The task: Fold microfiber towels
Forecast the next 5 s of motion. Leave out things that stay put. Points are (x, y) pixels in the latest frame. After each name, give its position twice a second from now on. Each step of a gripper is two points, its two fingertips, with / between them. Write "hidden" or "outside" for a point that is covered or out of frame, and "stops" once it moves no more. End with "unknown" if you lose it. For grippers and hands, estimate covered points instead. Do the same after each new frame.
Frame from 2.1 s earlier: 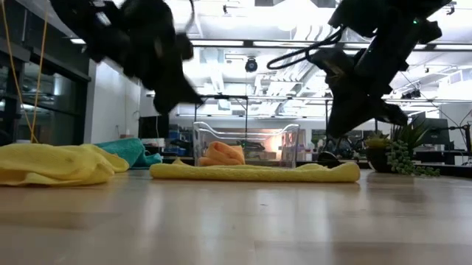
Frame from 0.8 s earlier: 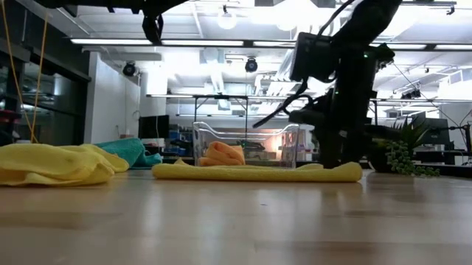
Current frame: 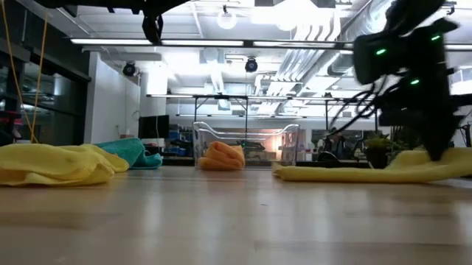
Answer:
pale yellow towel: (387, 169) (395, 156) (359, 151) (344, 158) (342, 166) (342, 169) (342, 169) (342, 163) (340, 146) (312, 98) (288, 87)
robot's left gripper: outside outside outside outside (193, 0)/(193, 0) (193, 0)/(193, 0) (193, 3)/(193, 3) (193, 4)/(193, 4) outside outside outside
robot's right gripper: (443, 160)/(443, 160) (400, 129)/(401, 129) (344, 112)/(344, 112) (325, 138)/(325, 138) (301, 139)/(312, 146) (347, 129)/(366, 135) (357, 167)/(378, 169) (360, 179)/(375, 180) (360, 142)/(360, 142) (314, 69)/(314, 69) (284, 59)/(284, 59)

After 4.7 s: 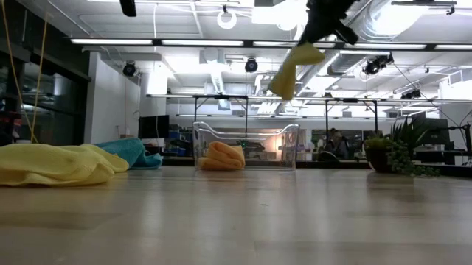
pale yellow towel: (294, 70) (285, 99) (277, 127) (258, 131) (244, 123) (258, 141) (268, 143) (271, 148) (274, 153) stops
robot's right gripper: (299, 49)/(299, 49) (276, 82)/(276, 82) (261, 114)/(261, 114) (271, 120)/(271, 120) (247, 98)/(247, 98) (272, 136)/(272, 136) (285, 136)/(285, 136) (286, 139)/(287, 139) (283, 132)/(292, 133) (274, 126)/(275, 127) (281, 146)/(281, 146)

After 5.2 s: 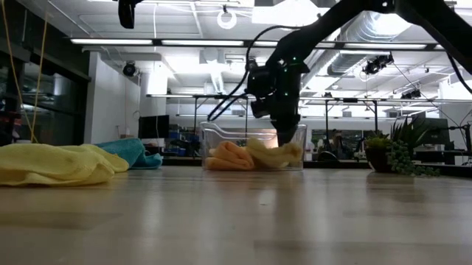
robot's left gripper: outside outside outside outside outside outside outside outside outside (168, 19)/(168, 19) (174, 26)/(172, 15)
robot's right gripper: (282, 153)/(282, 153) (286, 153)/(286, 153) (265, 135)/(265, 135) (249, 140)/(249, 140) (254, 135)/(254, 135) (257, 143)/(257, 143) (265, 148)/(265, 148) (267, 117)/(267, 117) (272, 58)/(272, 58) (278, 24)/(278, 24) (278, 26)/(278, 26)

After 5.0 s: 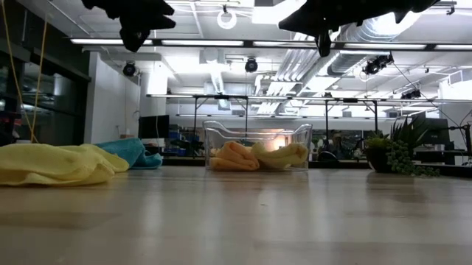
bright yellow towel: (56, 165) (56, 165) (56, 165) (56, 165) (72, 163) (242, 85) (242, 135) (239, 160) stops
robot's left gripper: (174, 26)/(172, 15) (126, 114)/(108, 107) (104, 168)/(88, 171) (109, 183)/(99, 187) (144, 153)/(143, 153) outside outside (176, 76)/(176, 76) (172, 89)/(172, 89) stops
robot's right gripper: (278, 26)/(278, 26) (280, 34)/(280, 34) (282, 43)/(282, 43) (282, 43)/(282, 43) (282, 43)/(282, 43) (282, 42)/(282, 42) (282, 41)/(282, 41) (279, 46)/(279, 46) (242, 43)/(239, 67) (153, 130)/(175, 141) (174, 159)/(191, 159)

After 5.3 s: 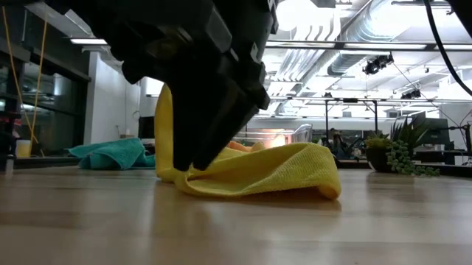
bright yellow towel: (239, 162) (239, 162) (239, 162) (238, 162) (238, 162) (238, 162) (237, 160) (245, 117) (248, 89) (265, 87) (254, 84)
robot's left gripper: (175, 83)/(175, 83) (179, 79)/(179, 79) (179, 79)/(179, 79) (179, 79)/(179, 79) (179, 79)/(179, 79) (179, 79)/(179, 79) (173, 82)/(173, 82) (179, 28)/(179, 28) outside (181, 6)/(181, 6) (175, 12)/(175, 12)
robot's right gripper: (185, 167)/(200, 166) (178, 185)/(196, 183) (174, 189)/(192, 186) (177, 178)/(195, 176) (174, 168)/(192, 168) (168, 182)/(187, 181) (198, 157)/(199, 157) (283, 32)/(283, 32) outside (344, 3)/(344, 3) outside

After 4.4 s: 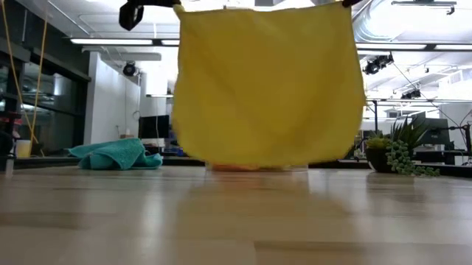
bright yellow towel: (268, 88) (256, 85) (245, 88) (241, 105) (257, 114) (258, 99) (239, 96) (257, 130) (269, 153) (273, 158) (277, 163)
robot's left gripper: (179, 6)/(179, 6) (177, 12)/(177, 12) (159, 16)/(159, 16) (141, 39)/(141, 39) (84, 68)/(84, 68) (145, 25)/(145, 25) (135, 11)/(135, 11) (112, 76)/(112, 76) (15, 104)/(15, 104) (76, 104)/(76, 104) (126, 118)/(126, 118)
robot's right gripper: (344, 6)/(344, 6) outside (325, 2)/(325, 2) (331, 19)/(331, 19) (427, 50)/(427, 50) (364, 21)/(364, 21) (352, 31)/(352, 31) (406, 51)/(406, 51) outside outside (430, 132)/(430, 132)

